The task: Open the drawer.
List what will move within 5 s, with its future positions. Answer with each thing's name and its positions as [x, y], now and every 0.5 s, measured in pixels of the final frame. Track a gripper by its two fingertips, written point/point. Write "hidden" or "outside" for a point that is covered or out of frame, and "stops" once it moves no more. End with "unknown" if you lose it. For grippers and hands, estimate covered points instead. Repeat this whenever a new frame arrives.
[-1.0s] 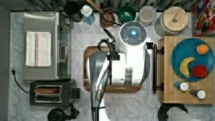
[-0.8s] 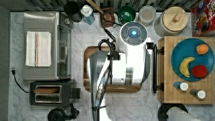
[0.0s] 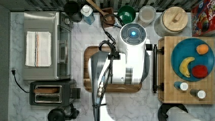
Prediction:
robot gripper: [129, 41]/[129, 56] [126, 40]/[131, 54] [126, 41]/[137, 52] [142, 44]/[153, 55] [156, 49]/[167, 60] [160, 54]/[171, 64] [155, 53]/[166, 63] [151, 53]/[162, 63] [149, 55]/[160, 65] [148, 58]/[158, 68] [149, 59]/[159, 69]

